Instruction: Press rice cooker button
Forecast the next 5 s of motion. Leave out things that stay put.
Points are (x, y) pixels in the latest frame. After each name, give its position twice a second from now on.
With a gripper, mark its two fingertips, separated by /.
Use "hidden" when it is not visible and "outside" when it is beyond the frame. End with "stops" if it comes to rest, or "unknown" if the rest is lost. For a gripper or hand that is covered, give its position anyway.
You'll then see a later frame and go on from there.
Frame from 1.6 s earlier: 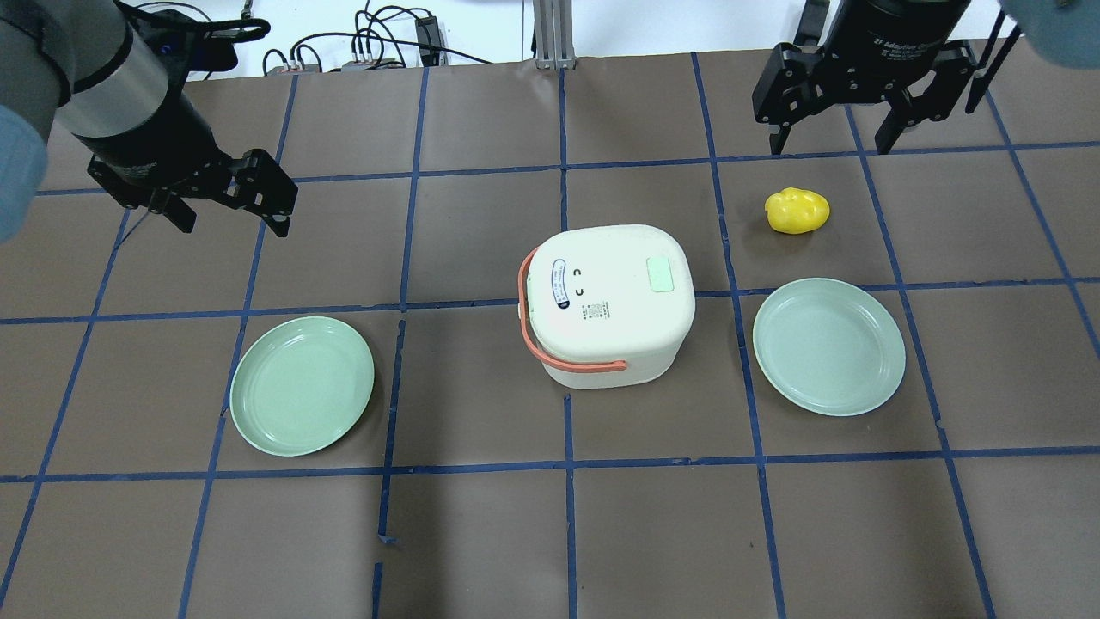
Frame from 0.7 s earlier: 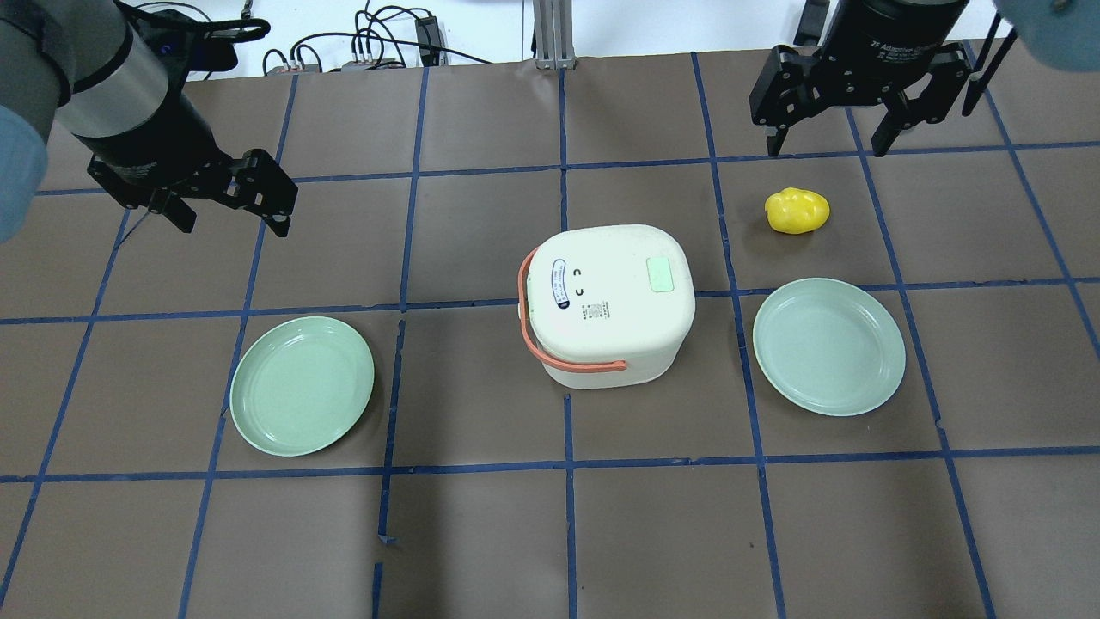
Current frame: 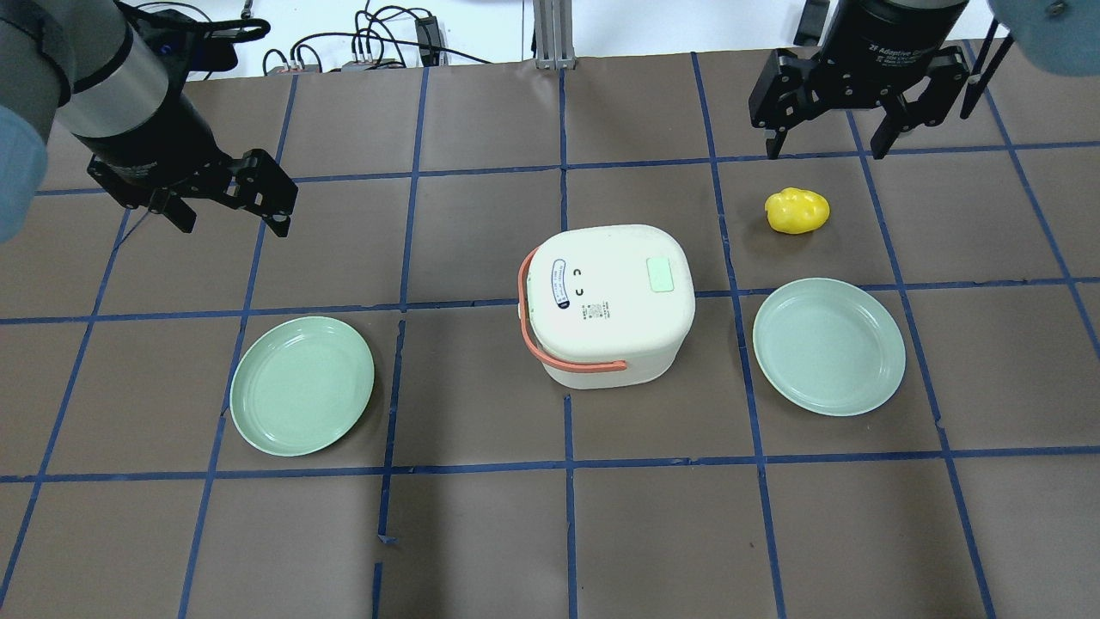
robot's right gripper: (775, 151)/(872, 151) (774, 152)/(871, 152) (771, 155)/(868, 155) (770, 156)/(867, 156) (766, 158)/(863, 158) (757, 172)/(817, 175) (775, 191)/(775, 191) (770, 207)/(770, 207) (714, 226)/(715, 226) (677, 248)/(677, 248) (668, 264)/(669, 265)

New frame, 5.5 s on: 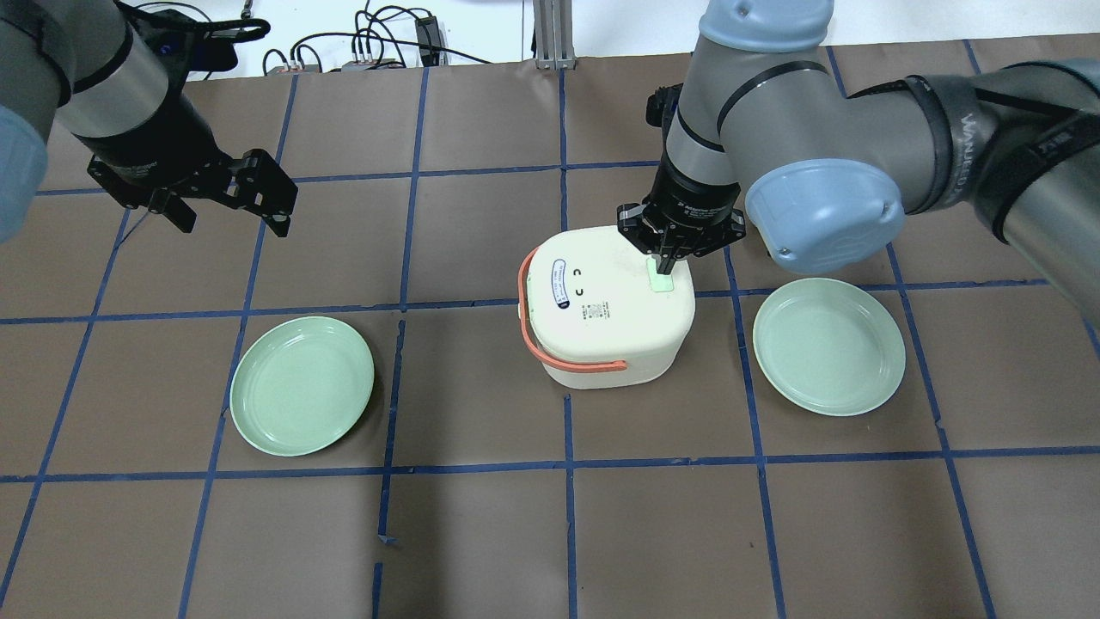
white rice cooker lid: (610, 289) (610, 289) (610, 289) (610, 289) (610, 289) (610, 289) (610, 289) (609, 286) (588, 271) (568, 256) (549, 255)
robot's right gripper: (664, 266)/(664, 266) (661, 261)/(661, 261) (660, 262)/(661, 262) (660, 266)/(661, 266) (660, 268)/(660, 268) (659, 270)/(659, 270) (658, 270)/(659, 270) (658, 251)/(659, 251) (661, 209)/(674, 209) (698, 185)/(738, 185) (764, 191)/(830, 188)

